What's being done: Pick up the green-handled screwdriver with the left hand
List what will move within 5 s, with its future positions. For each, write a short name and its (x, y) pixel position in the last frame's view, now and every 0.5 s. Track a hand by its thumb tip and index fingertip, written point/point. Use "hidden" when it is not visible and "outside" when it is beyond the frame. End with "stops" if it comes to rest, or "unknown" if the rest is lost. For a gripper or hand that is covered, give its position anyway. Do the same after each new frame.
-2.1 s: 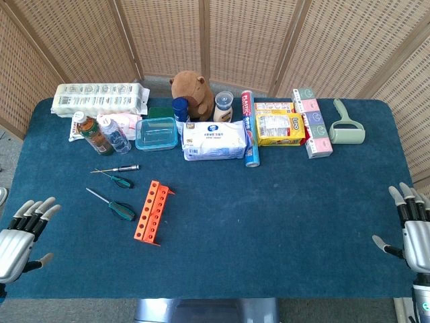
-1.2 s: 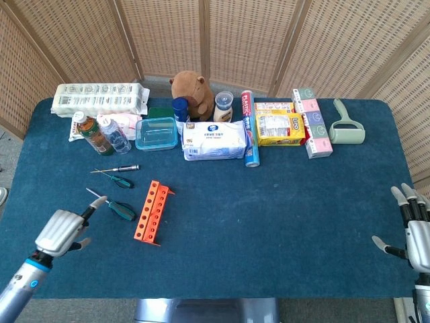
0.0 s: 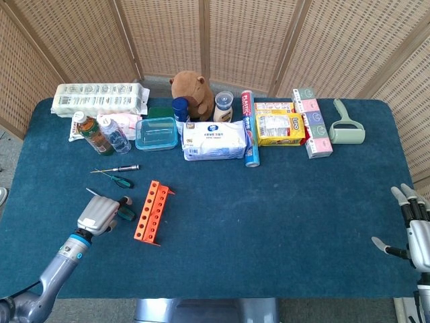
large green-handled screwdriver: (115, 207) (114, 207) (113, 208) (113, 207) (114, 207) (114, 206) (114, 205) (114, 205) (111, 201) (106, 197) (112, 209)
left robot hand: (116, 221)/(130, 203) (124, 219)/(137, 202) (124, 219)/(136, 204) (123, 219)/(134, 206) (121, 218)/(132, 206) (124, 218)/(133, 207) (124, 217)/(133, 207) (125, 217)/(134, 207) (120, 214)/(129, 205) (113, 211)/(123, 200) (114, 223)/(127, 210)

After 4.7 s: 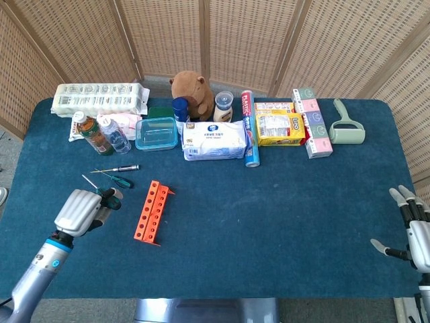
large green-handled screwdriver: (105, 195) (117, 218) (127, 240) (119, 240) (113, 239) (113, 235) (116, 235) (117, 235) (118, 233) (121, 233) (126, 234)
left robot hand: (110, 210)/(122, 197) (117, 231)/(130, 218) (120, 252)/(133, 239) (107, 250)/(118, 237) (100, 247)/(110, 233) (102, 243)/(112, 228) (106, 243)/(116, 228) (109, 242)/(119, 227) (110, 240)/(120, 225) (112, 240)/(122, 225) (114, 241)/(125, 222)

